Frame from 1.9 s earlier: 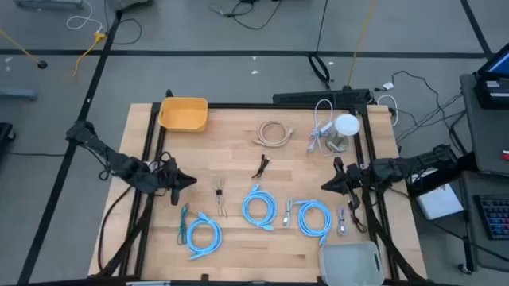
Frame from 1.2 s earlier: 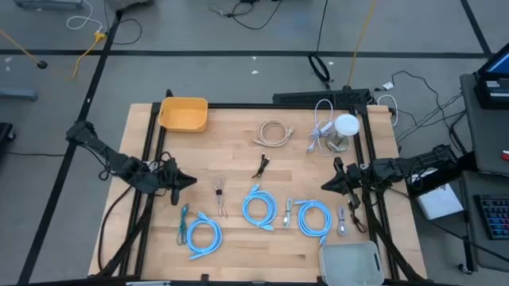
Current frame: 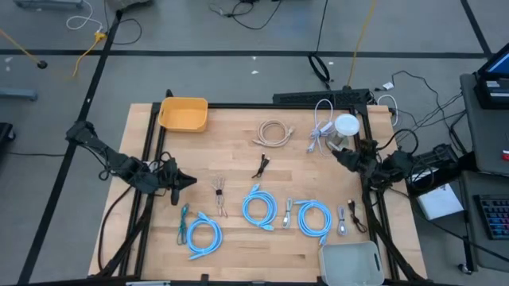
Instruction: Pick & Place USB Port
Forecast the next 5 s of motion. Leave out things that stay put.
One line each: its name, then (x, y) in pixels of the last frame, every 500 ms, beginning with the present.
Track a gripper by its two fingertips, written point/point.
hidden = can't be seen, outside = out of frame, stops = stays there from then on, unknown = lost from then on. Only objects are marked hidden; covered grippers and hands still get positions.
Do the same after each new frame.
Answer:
robot's left gripper: (197, 181)/(197, 182) (196, 163)/(197, 164) (189, 137)/(189, 138) (215, 170)/(215, 175) (244, 134)/(247, 137) (260, 139)/(268, 143) (258, 125)/(267, 129) (256, 130)/(266, 133) (261, 131)/(265, 132) (262, 133)/(262, 133) (254, 138)/(262, 140)
robot's right gripper: (332, 152)/(332, 152) (323, 155)/(323, 155) (321, 150)/(321, 150) (316, 156)/(316, 156) (308, 167)/(306, 161) (307, 164)/(303, 153) (308, 164)/(304, 154) (307, 167)/(303, 156) (308, 168)/(304, 157) stops

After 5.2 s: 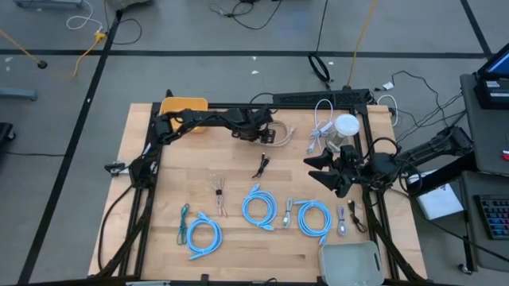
robot's left gripper: (253, 141)/(265, 143) (259, 139)/(267, 140) (263, 140)/(272, 140) (263, 139)/(275, 138) (266, 135)/(274, 134) (269, 135)/(271, 135) (273, 139)/(281, 140) (247, 103)/(252, 109) (207, 108)/(213, 113) (207, 117)/(212, 123) (207, 118)/(213, 124)
robot's right gripper: (309, 172)/(304, 161) (310, 174)/(305, 164) (310, 174)/(305, 163) (310, 174)/(305, 163) (310, 174)/(305, 163) (311, 178)/(305, 166) (300, 177)/(302, 165) (295, 165)/(301, 153) (279, 148)/(281, 135) (286, 145)/(286, 133) (289, 155)/(289, 144)

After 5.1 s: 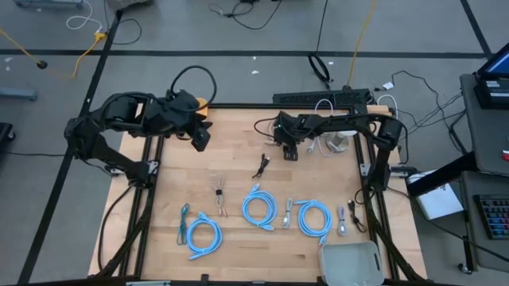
coiled beige cable: (282, 130) (280, 136) (272, 143) (269, 150) (272, 151) (271, 150) (269, 150) (242, 141) (208, 131) (175, 121) (171, 116)
robot's left gripper: (207, 118)/(213, 124) (208, 117)/(214, 123) (195, 118)/(202, 119) (250, 136)/(253, 134) (253, 142)/(257, 140) (268, 148)/(271, 145) (271, 148)/(271, 147) (243, 123)/(243, 122) (193, 113)/(194, 113) (182, 121)/(183, 121) (174, 116)/(174, 116)
robot's right gripper: (289, 155)/(290, 146) (288, 153)/(288, 151) (268, 163)/(268, 161) (278, 169)/(277, 167) (276, 170)/(276, 168) (273, 169)/(273, 167) (272, 169)/(272, 167) (267, 180)/(267, 167) stops

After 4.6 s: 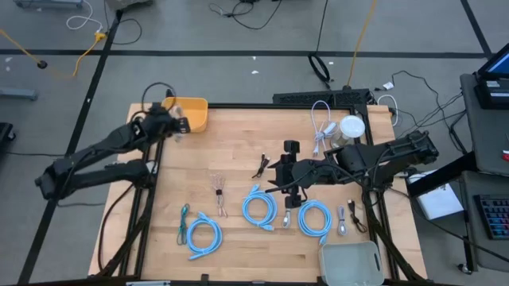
robot's left gripper: (180, 121)/(181, 120) (173, 114)/(173, 114) (171, 111)/(171, 111) (169, 109)/(169, 108) (169, 109)/(171, 108) (170, 116)/(173, 115) stops

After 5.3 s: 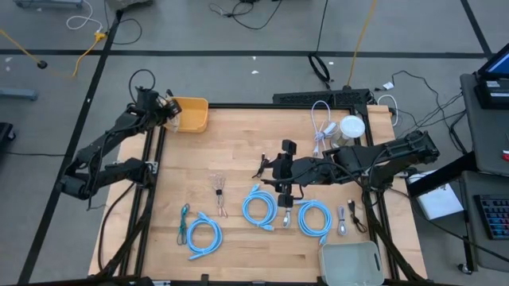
robot's left gripper: (170, 114)/(175, 112) (171, 115)/(175, 112) (169, 115)/(174, 113) (165, 115)/(166, 115) (162, 115)/(164, 115) (165, 113)/(166, 113) (169, 116)/(171, 116) stops

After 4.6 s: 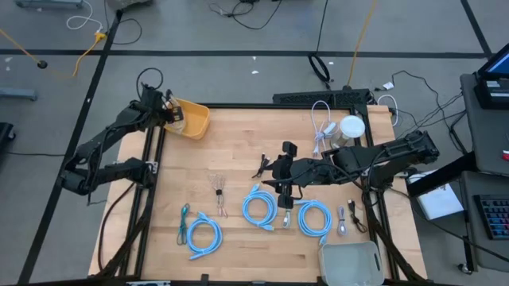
coiled beige cable: (174, 115) (174, 115) (175, 118) (176, 119) (176, 119) (176, 119) (174, 119) (173, 119) (176, 120) (186, 115) (188, 120)
robot's left gripper: (169, 118)/(173, 117) (168, 118)/(173, 117) (168, 118)/(173, 117) (168, 118)/(173, 116) (168, 119)/(173, 117) (169, 115)/(173, 113) (167, 114)/(172, 112) (167, 118)/(172, 116) (170, 116)/(171, 116) (182, 114)/(183, 113) (183, 122)/(186, 119)

